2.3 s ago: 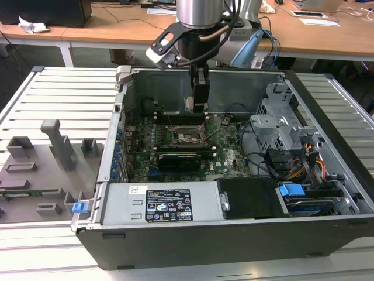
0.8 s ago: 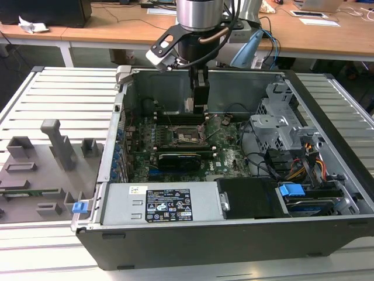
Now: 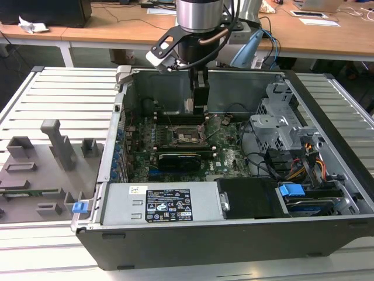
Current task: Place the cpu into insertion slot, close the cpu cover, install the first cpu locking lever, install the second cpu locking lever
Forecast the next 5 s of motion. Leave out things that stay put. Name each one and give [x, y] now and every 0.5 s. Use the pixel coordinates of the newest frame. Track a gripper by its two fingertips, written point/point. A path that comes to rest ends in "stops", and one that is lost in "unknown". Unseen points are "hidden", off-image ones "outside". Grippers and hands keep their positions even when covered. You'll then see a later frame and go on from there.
silver square CPU: [196, 106] [196, 107] [195, 109] [195, 110] [195, 111] [195, 112] [195, 113] stops
gripper: [198, 115]/[196, 103] [198, 116]/[196, 104] [197, 118]/[196, 106] [197, 119]/[196, 107] [197, 120]/[196, 108] [197, 121]/[195, 109] [197, 122]/[195, 109] stops

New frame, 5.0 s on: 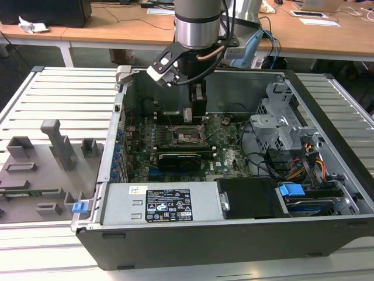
silver square CPU: [195, 115] [194, 117] [194, 118] [193, 119] [193, 121] [192, 123] [192, 125] [191, 127] stops
gripper: [196, 124]/[195, 112] [196, 125]/[195, 112] [196, 127]/[194, 114] [196, 128]/[194, 115] [195, 129]/[194, 117] [195, 132]/[193, 119] [194, 135]/[192, 122] [193, 137]/[191, 124] stops

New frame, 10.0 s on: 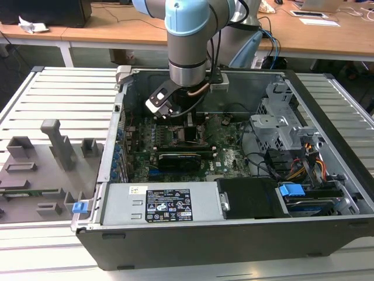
gripper: [189, 144]/[188, 130] [189, 144]/[188, 130] [189, 142]/[188, 128] [189, 139]/[188, 128] [188, 135]/[188, 130] [188, 131]/[188, 131] [188, 131]/[188, 130] [188, 130]/[188, 129] stops

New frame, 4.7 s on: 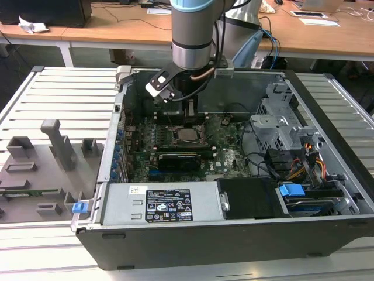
gripper: [188, 128]/[188, 128] [189, 126]/[189, 126] [189, 123]/[189, 123] [189, 119]/[189, 119] [192, 119]/[192, 119] [193, 116]/[193, 116] [197, 116]/[196, 116] [202, 116]/[201, 116] [204, 116]/[204, 116] [205, 115]/[205, 115] [210, 115]/[210, 115]

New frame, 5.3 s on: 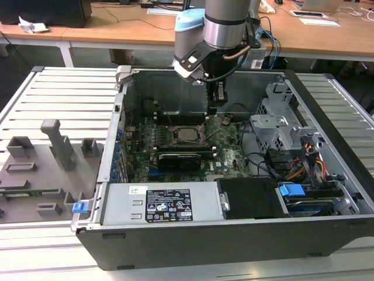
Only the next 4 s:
gripper: [212, 115]/[212, 115] [218, 115]/[218, 115] [221, 116]/[221, 116] [222, 118]/[222, 118] [225, 119]/[225, 119] [226, 120]/[226, 120] [226, 122]/[226, 122] stops

